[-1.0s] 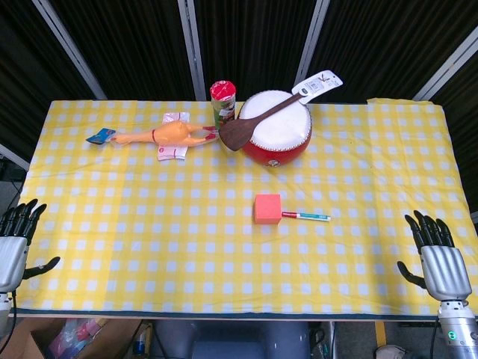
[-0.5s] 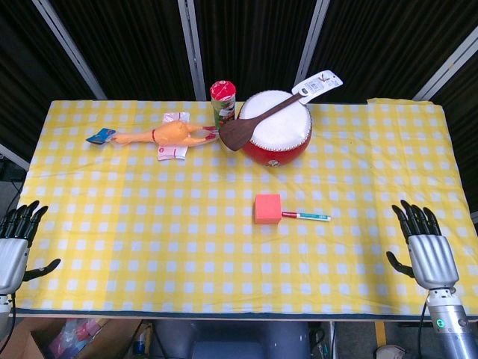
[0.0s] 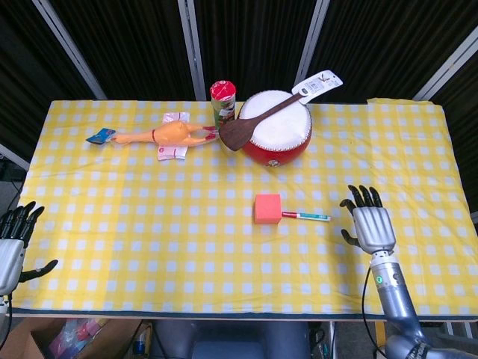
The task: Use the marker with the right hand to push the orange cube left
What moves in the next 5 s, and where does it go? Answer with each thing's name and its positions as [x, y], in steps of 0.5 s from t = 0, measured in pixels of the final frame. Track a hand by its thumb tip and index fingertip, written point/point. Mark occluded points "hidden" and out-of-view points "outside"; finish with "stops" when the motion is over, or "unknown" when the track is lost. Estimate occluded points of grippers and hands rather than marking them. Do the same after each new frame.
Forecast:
orange cube: [267, 209] [267, 209] [267, 209] [267, 209] [267, 209] [267, 209] [267, 209] [267, 209] [267, 209] [255, 208] [248, 207]
teal marker with red cap: [306, 216] [306, 216] [306, 216] [306, 216] [306, 216] [305, 216] [311, 211] [322, 209] [310, 214] [291, 215] [286, 215]
right robot hand: [343, 230]/[341, 205] [327, 227]/[326, 205] [318, 225]/[319, 207] [315, 222]/[316, 207] [311, 222]/[313, 208] [313, 220]/[313, 213] [318, 215]/[320, 209] [329, 213]/[331, 206] [317, 217]/[319, 210] [298, 219]/[299, 212] [294, 219]/[295, 212]

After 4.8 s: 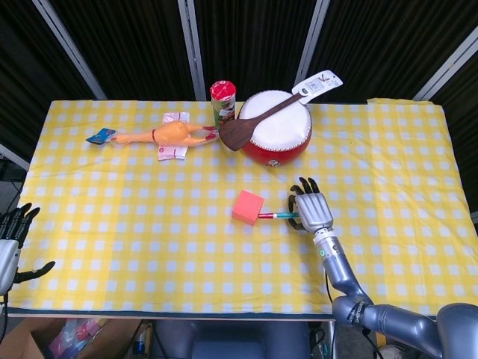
orange cube: [248, 207] [248, 207] [248, 207] [233, 207] [220, 206] [212, 206] [212, 206] [206, 206] [192, 205] [184, 207] [184, 206]
teal marker with red cap: [282, 215] [293, 215] [286, 213] [269, 212] [255, 213] [252, 215] [255, 214] [244, 213] [228, 214] [226, 216] [260, 210]
right robot hand: [291, 219]/[291, 212] [300, 219]/[302, 212] [294, 218]/[296, 211] [276, 216]/[279, 210] [263, 217]/[264, 211] [259, 218]/[261, 212] [263, 218]/[264, 212] [251, 217]/[253, 210] [236, 218]/[238, 211] [234, 219]/[236, 213] [268, 213]/[270, 207]

